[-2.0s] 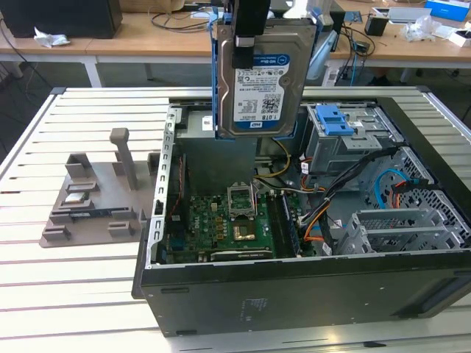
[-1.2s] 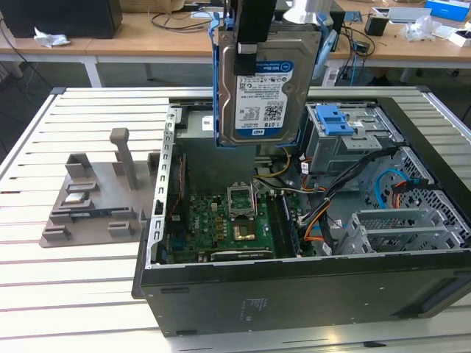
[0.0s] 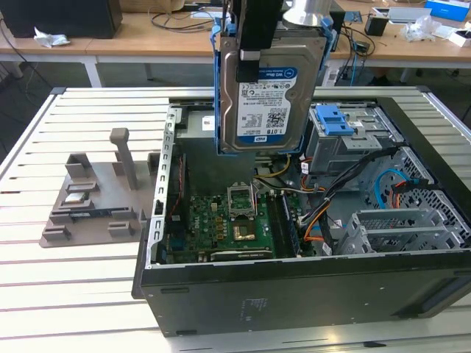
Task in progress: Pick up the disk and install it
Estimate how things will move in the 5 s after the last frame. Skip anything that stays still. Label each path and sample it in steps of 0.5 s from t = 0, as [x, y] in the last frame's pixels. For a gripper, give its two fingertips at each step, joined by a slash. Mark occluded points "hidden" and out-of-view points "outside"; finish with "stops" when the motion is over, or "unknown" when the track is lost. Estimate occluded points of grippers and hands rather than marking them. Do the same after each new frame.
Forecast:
hard disk in blue caddy: [269, 90] [270, 94] [272, 98] [275, 104] [278, 110] [292, 111] [306, 112] [320, 112] [334, 113] [344, 114] [352, 114]
gripper: [241, 69]/[244, 82] [242, 72]/[245, 85] [243, 75]/[247, 89] [245, 79]/[248, 93] [247, 85]/[251, 100] [254, 91]/[259, 107] [263, 90]/[267, 107] [290, 90]/[297, 107] [302, 90]/[309, 107] [313, 91]/[321, 107] [321, 91]/[329, 107]

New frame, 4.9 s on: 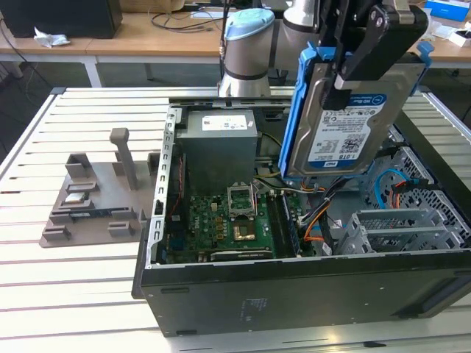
hard disk in blue caddy: [350, 114] [359, 115] [374, 121] [406, 139] [420, 147] [430, 152] [440, 156] [445, 158] stops
gripper: [319, 91]/[327, 107] [329, 92]/[337, 108] [340, 95]/[350, 112] [369, 107]/[381, 125] [396, 120]/[410, 140] [409, 126]/[425, 147] [421, 131]/[437, 153] [425, 133]/[440, 154] [427, 131]/[442, 152] [428, 131]/[443, 152] [426, 135]/[441, 156]

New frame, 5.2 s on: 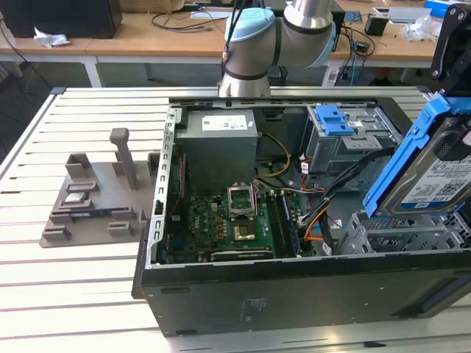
hard disk in blue caddy: [446, 160] [447, 161] [450, 163] [450, 163] [447, 165] [443, 168] [440, 171] [436, 175] [432, 179] [429, 183] [426, 187]
gripper: [426, 135]/[440, 155] [426, 137]/[440, 157] [430, 138]/[444, 158] [430, 138]/[445, 158] [430, 138]/[445, 158] [427, 140]/[440, 160] [423, 145]/[436, 165] [418, 152]/[431, 171] [416, 155]/[429, 174] [414, 158]/[426, 177] [412, 161]/[424, 180]

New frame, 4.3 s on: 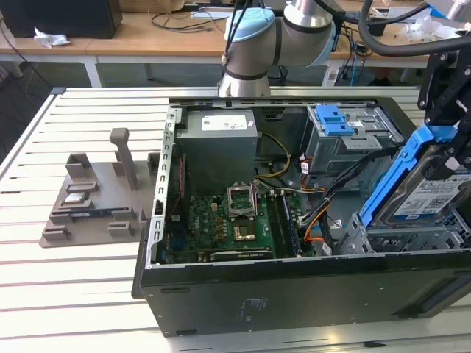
hard disk in blue caddy: [430, 182] [427, 186] [424, 190] [422, 194] [419, 198] [417, 200] [415, 202] [413, 205] [411, 208] [408, 212] [404, 219]
gripper: [415, 157]/[427, 176] [413, 160]/[425, 179] [411, 163]/[423, 182] [407, 169]/[418, 188] [403, 174]/[414, 193] [402, 177]/[412, 196] [399, 181]/[409, 200] [397, 184]/[407, 203] stops

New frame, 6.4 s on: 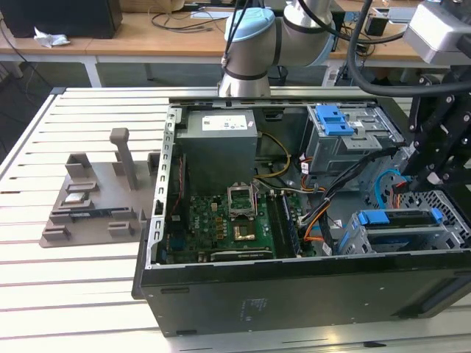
gripper: [404, 172]/[415, 191] [405, 182]/[406, 184] [401, 180]/[401, 180] [403, 177]/[404, 178] [414, 177]/[415, 177] [423, 183]/[423, 183] [427, 188]/[427, 189] [427, 189]/[427, 189] [427, 189]/[427, 189] [427, 189]/[428, 190] [423, 181]/[433, 198]

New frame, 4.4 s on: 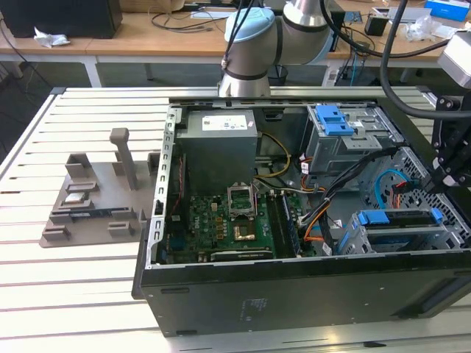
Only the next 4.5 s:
power cable with black connector: [406, 188] [406, 188] [406, 188] [406, 188] [406, 188] [406, 188] [407, 188] [407, 189] [408, 194] [408, 198]
gripper: [427, 189]/[428, 189] [424, 183]/[432, 196] [420, 177]/[430, 194] [417, 174]/[427, 190] [413, 176]/[422, 191] [413, 177]/[422, 192] [415, 180]/[421, 190] [419, 185]/[421, 189] [423, 196]/[426, 200] [417, 200]/[419, 204]

